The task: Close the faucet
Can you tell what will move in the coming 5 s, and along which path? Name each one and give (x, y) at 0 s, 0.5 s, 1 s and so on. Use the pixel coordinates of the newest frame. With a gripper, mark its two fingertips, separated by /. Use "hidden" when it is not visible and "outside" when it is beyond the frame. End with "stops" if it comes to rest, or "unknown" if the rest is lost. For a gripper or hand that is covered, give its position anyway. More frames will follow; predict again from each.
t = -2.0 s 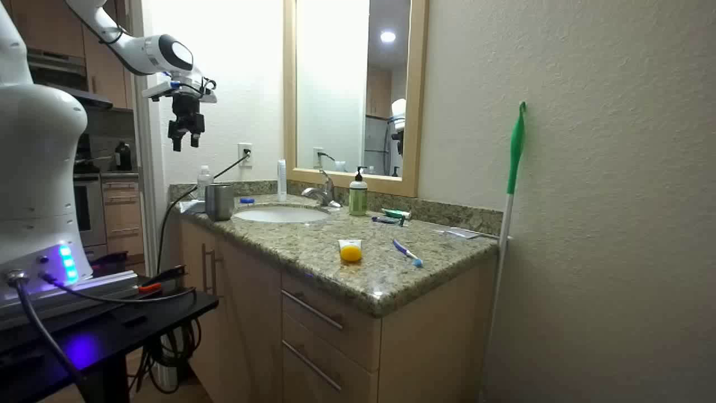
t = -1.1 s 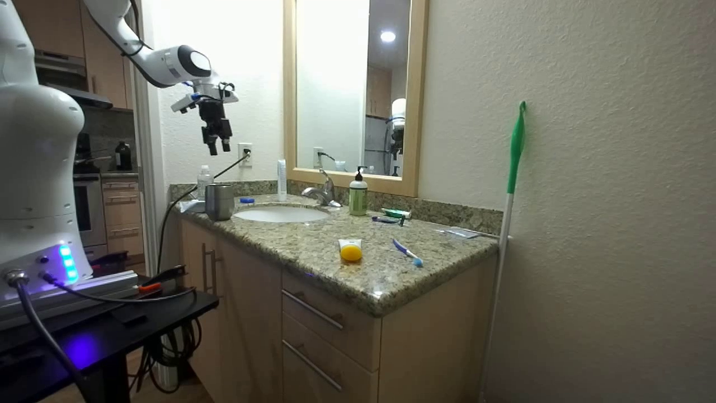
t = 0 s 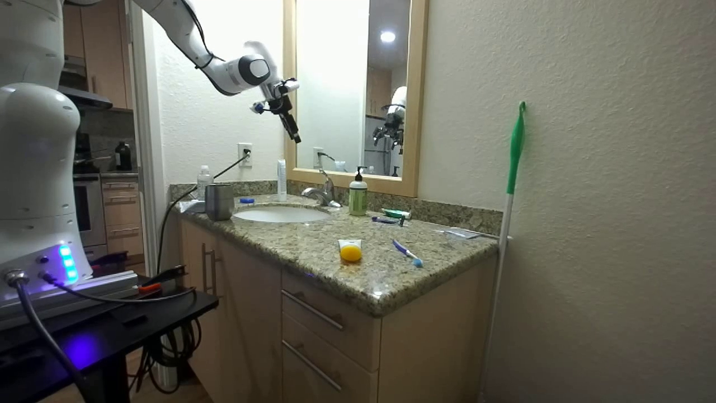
gripper: (299, 142)/(294, 139) (314, 147)/(312, 141) (319, 158)/(321, 150) (322, 163)/(325, 155) (316, 170)/(321, 163) (318, 172)/(322, 164) (322, 176)/(326, 168) (320, 184)/(325, 178) (325, 182)/(329, 174) (320, 181)/(324, 174) (309, 184)/(315, 179)

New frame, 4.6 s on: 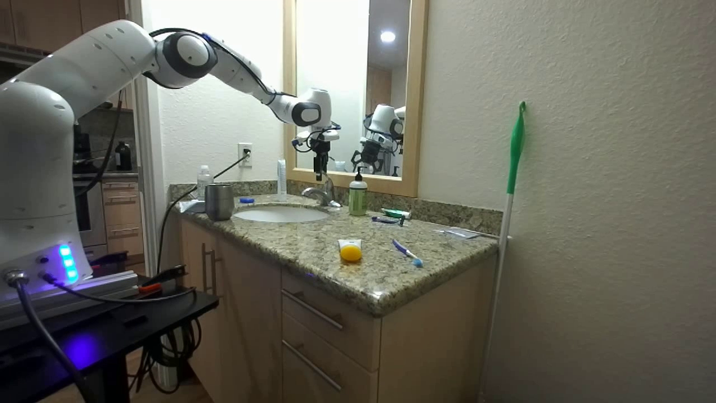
gripper: (320, 181)/(324, 174) (308, 184)/(315, 179) (308, 182)/(316, 177) (320, 183)/(323, 178) (327, 180)/(326, 176) (327, 176)/(325, 171) (327, 175)/(327, 170) (328, 178)/(329, 175) (326, 181)/(328, 178) (322, 209)/(324, 208) (331, 191)/(332, 193)

